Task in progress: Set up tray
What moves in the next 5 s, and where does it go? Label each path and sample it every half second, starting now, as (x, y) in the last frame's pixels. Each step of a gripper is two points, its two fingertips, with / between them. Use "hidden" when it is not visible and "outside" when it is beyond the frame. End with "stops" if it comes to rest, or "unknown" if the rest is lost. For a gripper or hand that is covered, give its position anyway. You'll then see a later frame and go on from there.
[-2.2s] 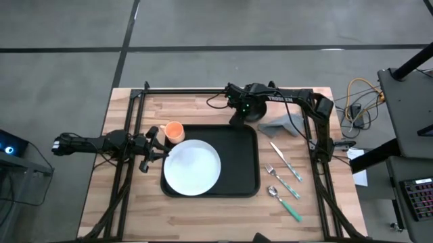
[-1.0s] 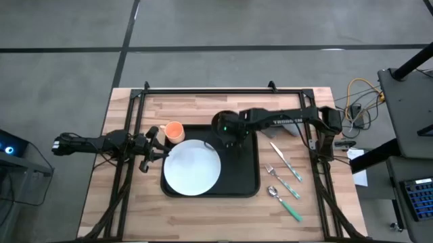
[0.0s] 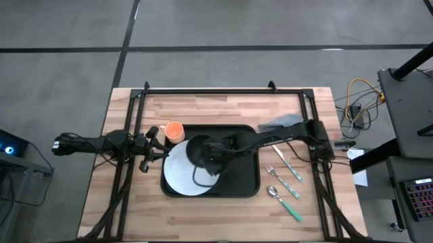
black bowl: (202, 151) (198, 154) (194, 158) (191, 161) stops
robot's right gripper: (212, 165)/(212, 165) (205, 169)/(205, 169) (204, 173)/(204, 173) (203, 176)/(203, 176) (201, 176)/(201, 176) (202, 174)/(202, 174) (203, 174)/(203, 174) (204, 174)/(201, 171) (214, 168)/(210, 162) (228, 158)/(226, 154) (243, 147)/(242, 143)

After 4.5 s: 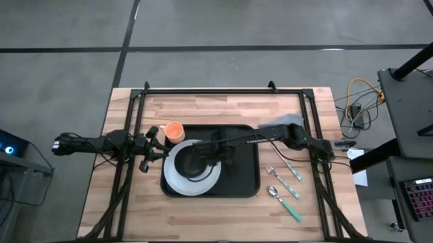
gray cloth napkin: (281, 126) (281, 126) (281, 126) (281, 126) (281, 126) (282, 125) (281, 121) (275, 112) (269, 104) (249, 121) (236, 139)
robot's right gripper: (228, 158)/(226, 154) (243, 147)/(242, 143) (263, 131)/(263, 126) (266, 127)/(267, 119) (267, 129)/(267, 122) (267, 125)/(267, 125) (266, 120)/(266, 120) (261, 115)/(261, 115) (267, 100)/(267, 100) (242, 135)/(242, 135) (242, 143)/(242, 143)

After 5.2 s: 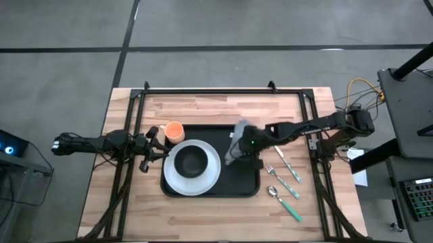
gray cloth napkin: (239, 142) (242, 157) (244, 159) (244, 160) (243, 162) (240, 163) stops
robot's right gripper: (242, 153)/(242, 153) (243, 172)/(243, 172) (247, 175)/(246, 173) (249, 175)/(248, 167) (247, 167)/(248, 158) (244, 167)/(242, 157) (237, 159)/(240, 151) (238, 165)/(240, 157) (235, 164)/(234, 155) (234, 164)/(234, 156) (229, 167)/(228, 158)

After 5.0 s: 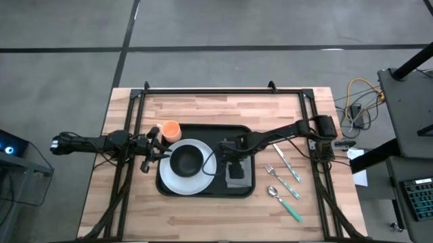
robot's right gripper: (229, 167)/(228, 158) (230, 169)/(229, 160) (231, 171)/(230, 163) (230, 171)/(229, 162) (238, 169)/(239, 160) (247, 178)/(249, 169) (255, 188)/(257, 178) (272, 185)/(277, 178) (277, 184)/(284, 178) stops

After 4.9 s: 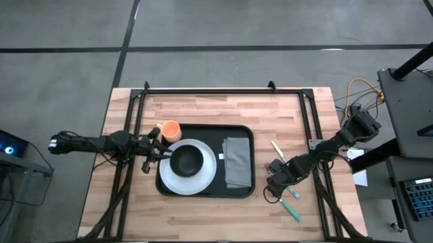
fork with patterned handle: (282, 181) (282, 181) (282, 180) (277, 176) (264, 168) (248, 163) (239, 160) stops
robot's right gripper: (278, 185)/(284, 179) (280, 184)/(283, 181) (282, 181)/(282, 181) (276, 177)/(276, 177) (263, 168)/(263, 168) (247, 164)/(248, 164) (236, 159)/(236, 159) (238, 162)/(238, 162) (237, 164)/(239, 164) (235, 163)/(240, 163) (239, 161)/(244, 160)

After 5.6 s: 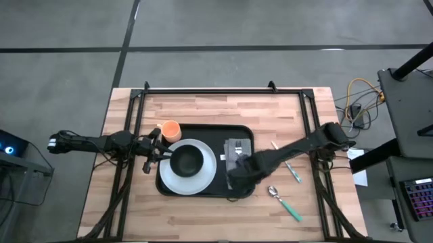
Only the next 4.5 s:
spoon with green handle: (284, 203) (284, 203) hidden hidden (284, 203) (284, 204) (283, 205) (265, 186) (250, 170) (241, 163)
robot's right gripper: (248, 182)/(253, 179) (264, 202)/(269, 198) (278, 208)/(284, 203) (282, 205)/(288, 200) (283, 207)/(289, 202) (284, 208)/(286, 206) (283, 209)/(284, 209) (265, 190)/(266, 190) (250, 172)/(251, 172) (240, 163)/(240, 163)

